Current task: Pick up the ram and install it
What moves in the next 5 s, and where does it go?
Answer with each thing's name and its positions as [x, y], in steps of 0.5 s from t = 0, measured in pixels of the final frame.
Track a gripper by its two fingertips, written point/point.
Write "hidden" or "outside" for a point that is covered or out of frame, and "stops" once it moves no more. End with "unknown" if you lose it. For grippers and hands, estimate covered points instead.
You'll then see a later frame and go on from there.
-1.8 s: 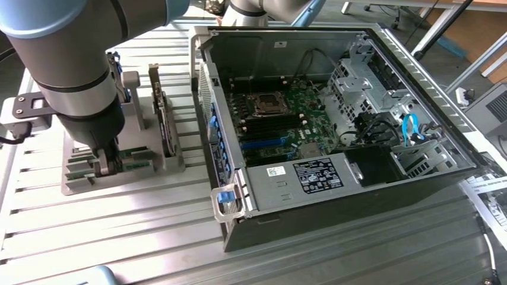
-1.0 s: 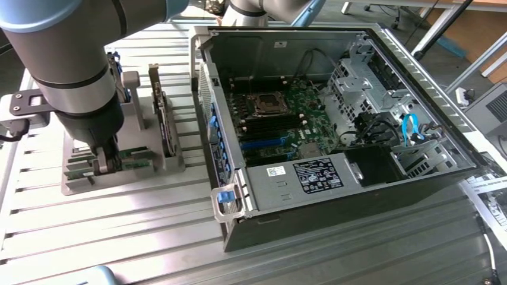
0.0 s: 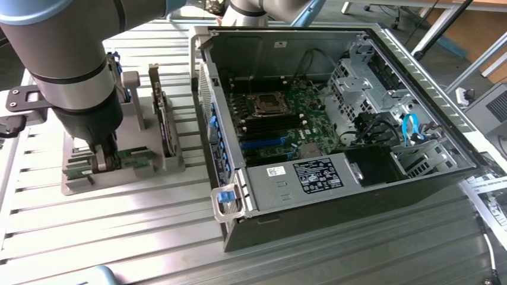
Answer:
green RAM stick: [107, 167] [106, 166] [106, 165] [105, 165] [105, 164] [105, 163] [104, 162] [103, 160] [102, 159] stops
robot gripper: [109, 169]/[109, 165] [109, 169]/[108, 165] [108, 168]/[108, 164] [108, 167]/[107, 163] [108, 166]/[107, 162] [107, 165]/[106, 161] [107, 163]/[106, 160] [106, 162]/[105, 158] [105, 161]/[104, 157] stops

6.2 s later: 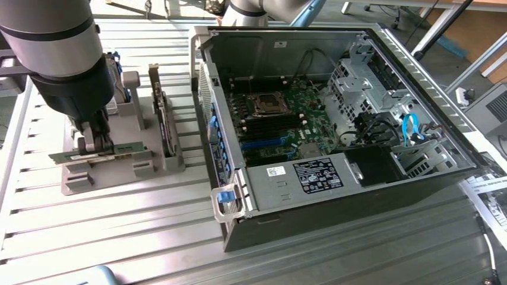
green RAM stick: [97, 153] [97, 151] [96, 150] [95, 148] [94, 147] [93, 146] [92, 144] [91, 143] [90, 141] [87, 138] [85, 135]
robot gripper: [101, 154]/[101, 150] [101, 152]/[100, 148] [100, 150]/[99, 147] [99, 149]/[99, 145] [99, 148]/[98, 144] [98, 146]/[97, 142] [98, 145]/[97, 141] [97, 144]/[96, 140] [96, 142]/[95, 138] [94, 139]/[93, 135] [92, 136]/[92, 132]

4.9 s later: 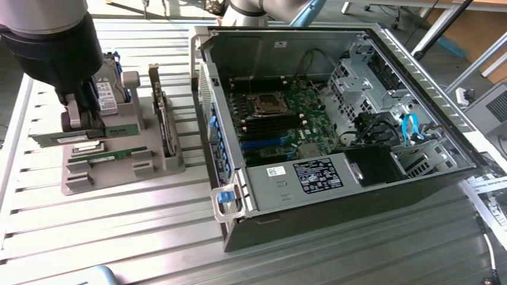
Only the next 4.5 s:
green RAM stick: [86, 135] [85, 133] [84, 131] [83, 129] [82, 127] [80, 125] [79, 122] [77, 120] [76, 117] [75, 116]
robot gripper: [93, 136]/[92, 132] [92, 134]/[91, 130] [91, 132]/[90, 128] [90, 130]/[89, 126] [89, 128]/[88, 124] [88, 126]/[87, 122] [87, 123]/[86, 119] [85, 121]/[85, 117] [84, 118]/[83, 114] [83, 116]/[82, 112]

